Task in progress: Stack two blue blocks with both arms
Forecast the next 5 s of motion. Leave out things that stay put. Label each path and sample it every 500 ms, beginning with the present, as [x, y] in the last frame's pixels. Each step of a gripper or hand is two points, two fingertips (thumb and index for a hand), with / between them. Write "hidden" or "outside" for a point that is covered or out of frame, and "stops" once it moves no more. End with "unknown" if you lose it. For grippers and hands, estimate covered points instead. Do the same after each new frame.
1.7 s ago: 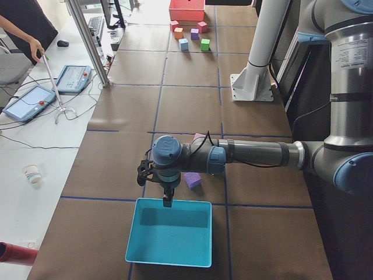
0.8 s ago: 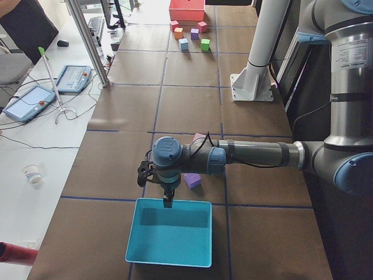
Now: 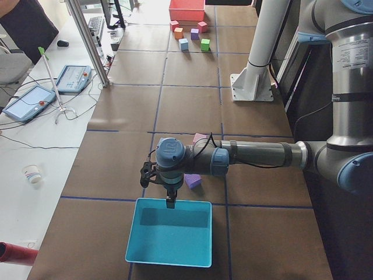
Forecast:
light blue block: [184, 44] [184, 44] [184, 44] [184, 44] [184, 44] [184, 44] [184, 44] [181, 44] [179, 43] [179, 58] [181, 76]
robot's right gripper: outside outside [178, 16]/[176, 12] [181, 33]/[179, 27] [184, 41]/[182, 34] [185, 46]/[182, 40] [184, 49]/[182, 43] [183, 46]/[181, 43] [178, 47]/[177, 43] [177, 65]/[177, 61] [179, 81]/[181, 76]

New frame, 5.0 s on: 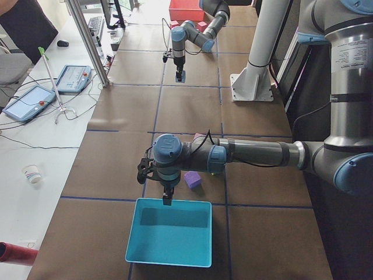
light blue block: [181, 76] [180, 80] [180, 83] stops
robot's left gripper: [170, 201]/[173, 180] [169, 200]/[172, 179] [169, 200]/[172, 179] [169, 200]/[172, 179] [164, 191]/[169, 171] [164, 154]/[171, 138] [165, 133]/[171, 119] [160, 141]/[167, 128] [160, 147]/[166, 134] [160, 150]/[166, 137] [163, 152]/[169, 139]
robot's right gripper: [179, 82]/[181, 76] [179, 87]/[180, 82] [179, 87]/[180, 82] [179, 88]/[180, 80] [176, 83]/[178, 75] [172, 69]/[174, 61] [171, 49]/[173, 42] [171, 31]/[172, 25] [170, 27]/[171, 20] stops

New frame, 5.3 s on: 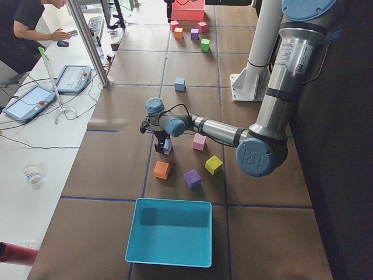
light blue block: [165, 146] [166, 131] [166, 116] [168, 100] [176, 81] [179, 72] [179, 73] [180, 74] stops
hand on the left: [63, 30]/[71, 34] [55, 35]/[61, 39] [47, 39]/[50, 44] [43, 43]/[45, 48] [53, 45]/[55, 50] [54, 47]/[57, 52] [48, 49]/[52, 56] [43, 51]/[47, 60] [43, 56]/[47, 63] [41, 56]/[45, 65] [47, 52]/[51, 58]
hand on the right: outside outside outside [42, 43]/[46, 46] [51, 50]/[57, 54] [53, 51]/[57, 56] [49, 49]/[49, 53] [44, 47]/[42, 50] [43, 51]/[40, 54] [42, 51]/[39, 54] [47, 48]/[46, 50]
robot's left gripper: [163, 153]/[169, 141] [164, 150]/[168, 141] [166, 133]/[169, 125] [169, 103]/[171, 96] [178, 81]/[179, 75] [178, 73]/[179, 68] [179, 76]/[181, 71] [179, 78]/[181, 72] stops
robot's right gripper: [169, 23]/[169, 17] [168, 23]/[169, 16] [169, 21]/[170, 15] [173, 12]/[171, 6] [178, 4]/outside [180, 1]/outside stops

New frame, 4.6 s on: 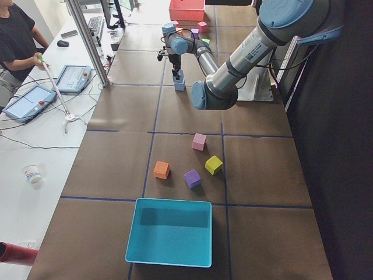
hand on the left: [41, 57]/[45, 65] [48, 51]/[53, 57] [56, 45]/[61, 49] [60, 41]/[65, 45] stops
hand on the right: [42, 51]/[38, 54] [48, 47]/[48, 49] [54, 44]/[58, 43] [57, 41]/[63, 41] stops
robot's left gripper: [178, 80]/[180, 74] [178, 80]/[180, 74] [178, 80]/[180, 73] [177, 80]/[180, 71] [175, 75]/[178, 67] [175, 81]/[178, 72] [165, 108]/[171, 96] [157, 144]/[164, 129] [151, 183]/[159, 164] [153, 211]/[159, 190] [152, 215]/[157, 193]

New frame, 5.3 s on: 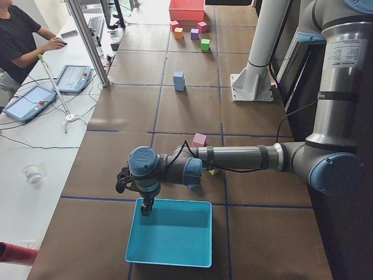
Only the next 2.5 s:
robot's left gripper: [151, 212]/[156, 190] [157, 207]/[163, 186] [160, 209]/[166, 188] stops

